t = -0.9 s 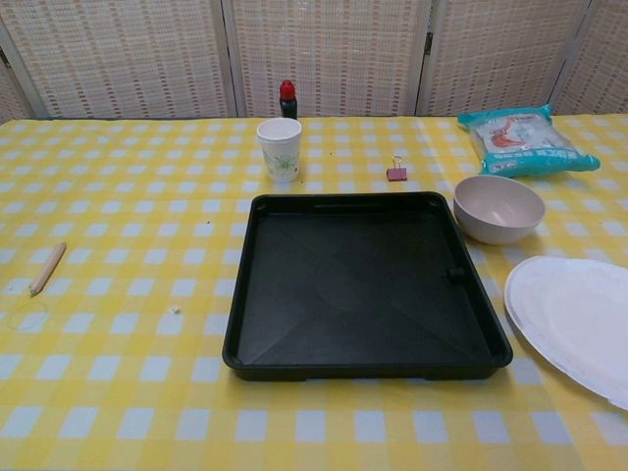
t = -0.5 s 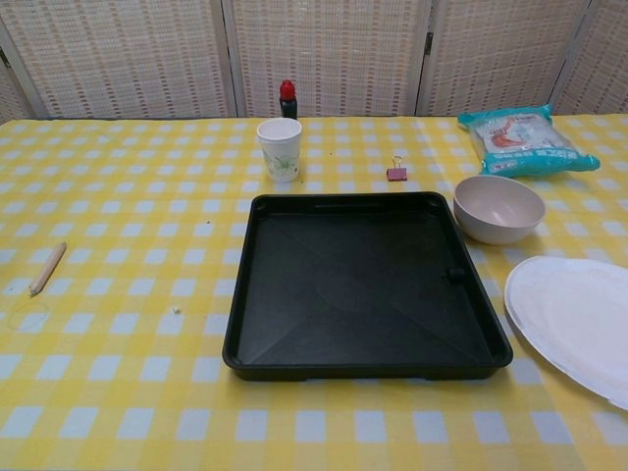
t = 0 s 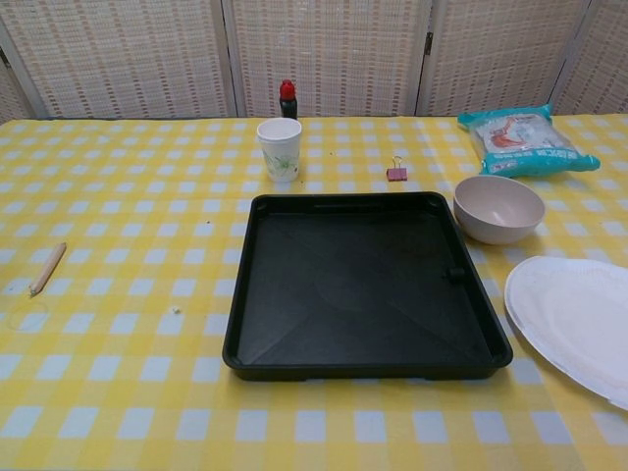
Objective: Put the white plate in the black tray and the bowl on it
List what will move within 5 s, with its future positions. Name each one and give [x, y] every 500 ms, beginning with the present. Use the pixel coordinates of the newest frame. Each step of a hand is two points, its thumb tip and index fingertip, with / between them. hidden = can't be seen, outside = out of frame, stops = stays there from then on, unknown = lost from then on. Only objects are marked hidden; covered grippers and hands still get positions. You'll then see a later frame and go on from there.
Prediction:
white paper plate: [608, 335] [608, 335] [608, 335] [608, 335] [608, 335] [608, 335] [594, 330] [582, 317] [587, 293] [507, 244] [418, 231]
robot's right hand: outside outside outside outside outside outside outside outside outside outside [475, 164]

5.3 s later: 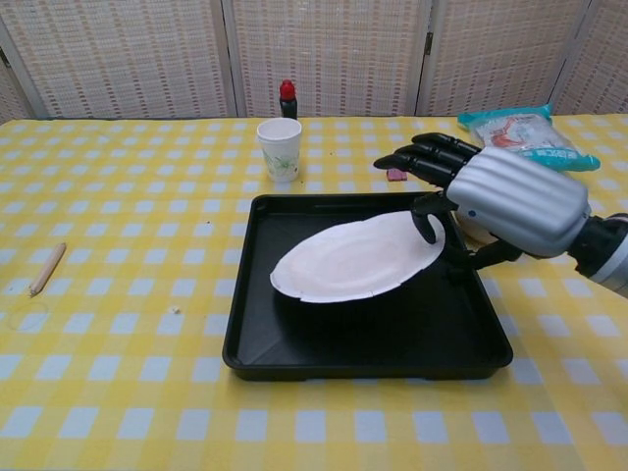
white paper plate: [357, 257] [343, 264] [347, 280] stops
beige bowl: [498, 209] [498, 209] [498, 209] [498, 209] [498, 209] [497, 208] [489, 199] [454, 197] [391, 221] [351, 243] [348, 247]
right robot hand: [435, 249]/[432, 241] [422, 251]/[361, 201] [448, 273]/[378, 200] [532, 229]/[476, 156] [573, 235]/[544, 199] [531, 238]/[514, 215] [510, 228]/[505, 214] [483, 225]/[479, 212] [429, 247]/[421, 235] [388, 268]/[381, 256] [403, 265]/[362, 219]

